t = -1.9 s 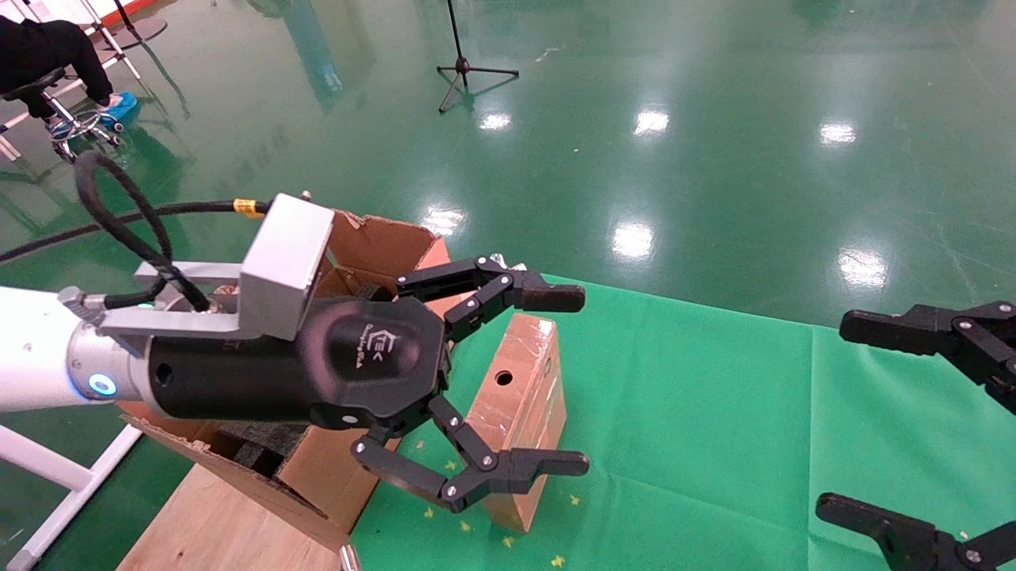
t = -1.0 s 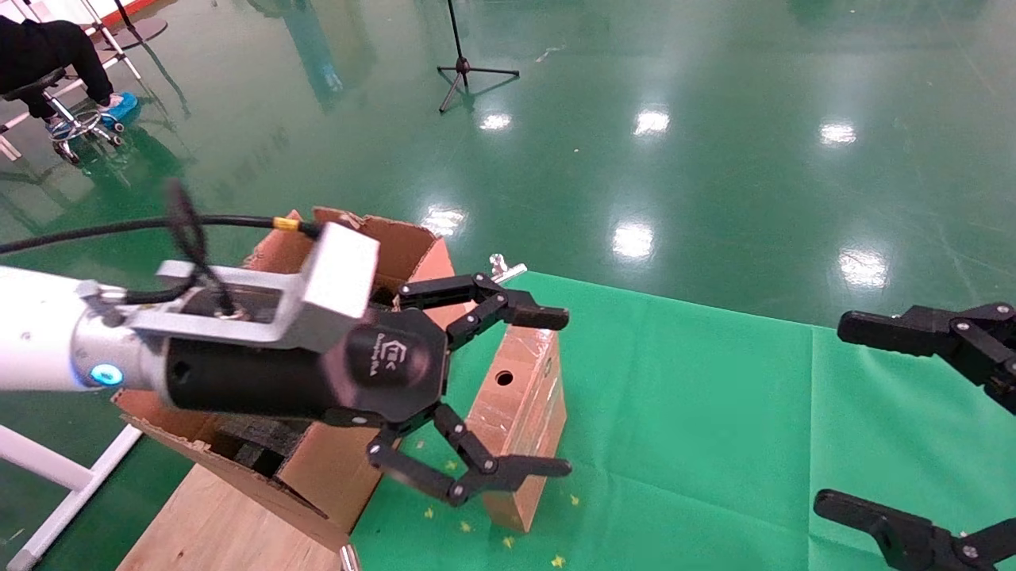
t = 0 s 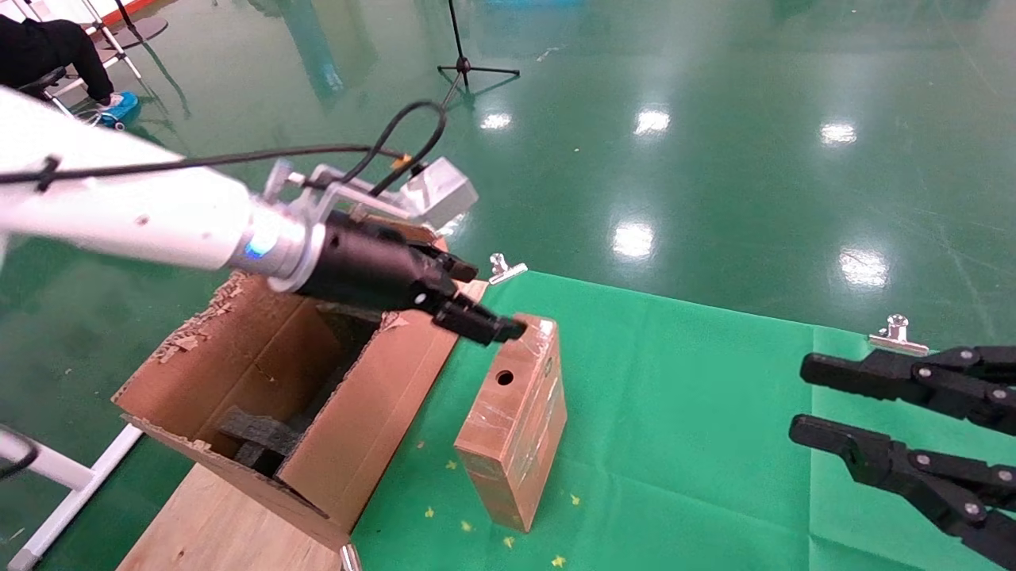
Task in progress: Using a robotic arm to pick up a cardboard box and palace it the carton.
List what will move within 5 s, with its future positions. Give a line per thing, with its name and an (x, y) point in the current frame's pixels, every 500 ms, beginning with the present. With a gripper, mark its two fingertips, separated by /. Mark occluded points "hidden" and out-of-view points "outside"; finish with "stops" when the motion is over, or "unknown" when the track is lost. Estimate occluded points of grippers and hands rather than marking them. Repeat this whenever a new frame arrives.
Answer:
small taped cardboard box: (513, 420) (513, 420) (513, 420) (513, 420) (513, 420) (514, 368) (516, 303) (338, 176) (240, 279) (222, 311) (240, 326)
robot's left gripper: (543, 350)/(508, 299) (571, 374)/(524, 333) (578, 400)/(529, 357) (580, 399)/(530, 357) (580, 398)/(533, 359) (576, 395)/(541, 366) (577, 337)/(559, 318) (386, 133)/(372, 114) (266, 258)/(255, 243) (247, 274)/(235, 261) (255, 292)/(243, 281)

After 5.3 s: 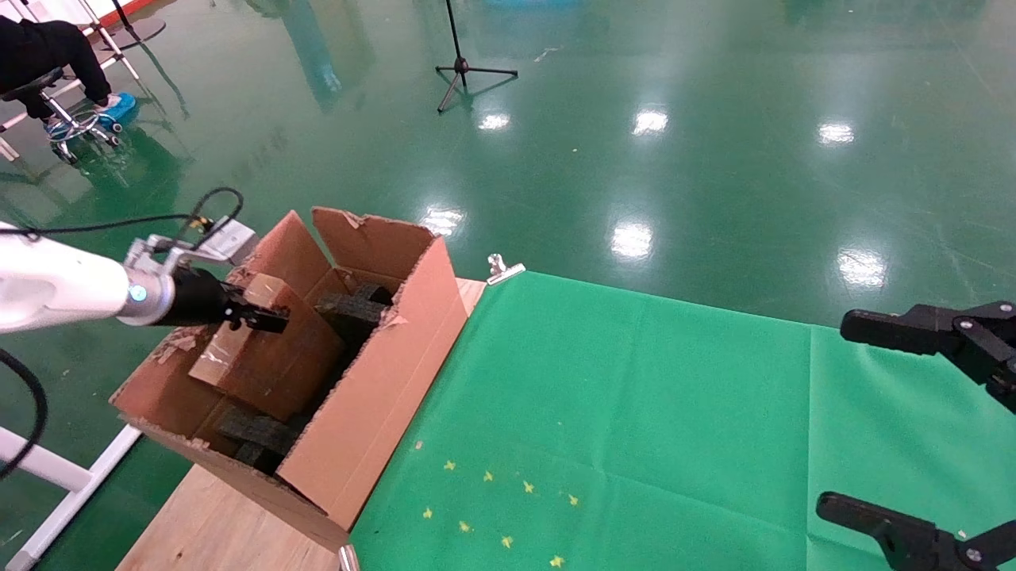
small taped cardboard box: (267, 347) (270, 370) (287, 385) (305, 397) (305, 397) (305, 397) (305, 397) (305, 397) hidden hidden hidden
robot's left gripper: (276, 316)/(264, 305) (288, 349)/(276, 339) (291, 355)/(278, 344) (294, 355)/(273, 338) (325, 280)/(291, 252) (345, 255)/(309, 221) (400, 255)/(368, 216) (469, 273)/(443, 222) (529, 326)/(511, 251) (568, 454)/(570, 326) (571, 530)/(585, 369)

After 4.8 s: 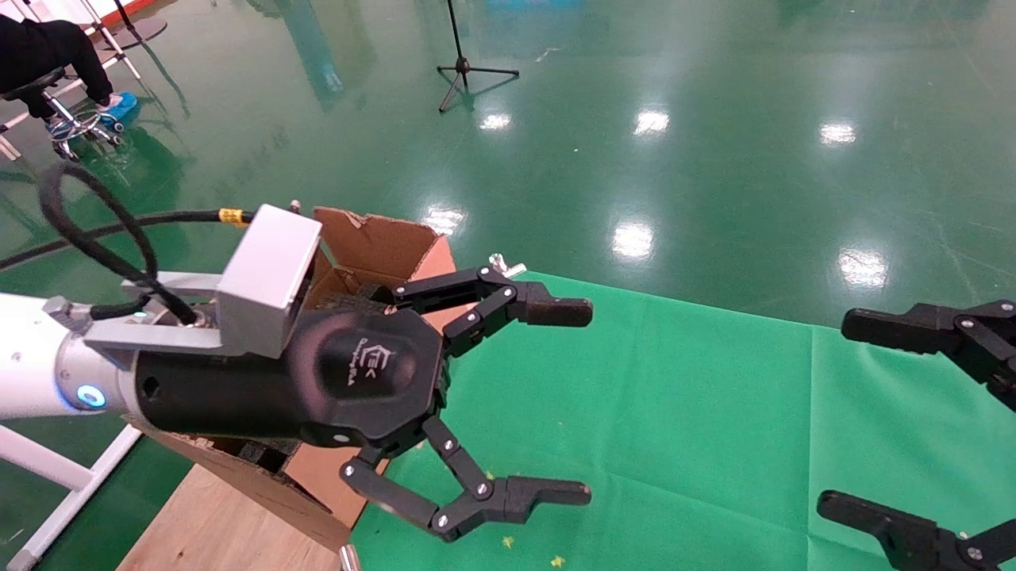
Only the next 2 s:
robot's left gripper: (571, 525)/(585, 367) (571, 514)/(583, 361) (571, 505)/(581, 355) stops

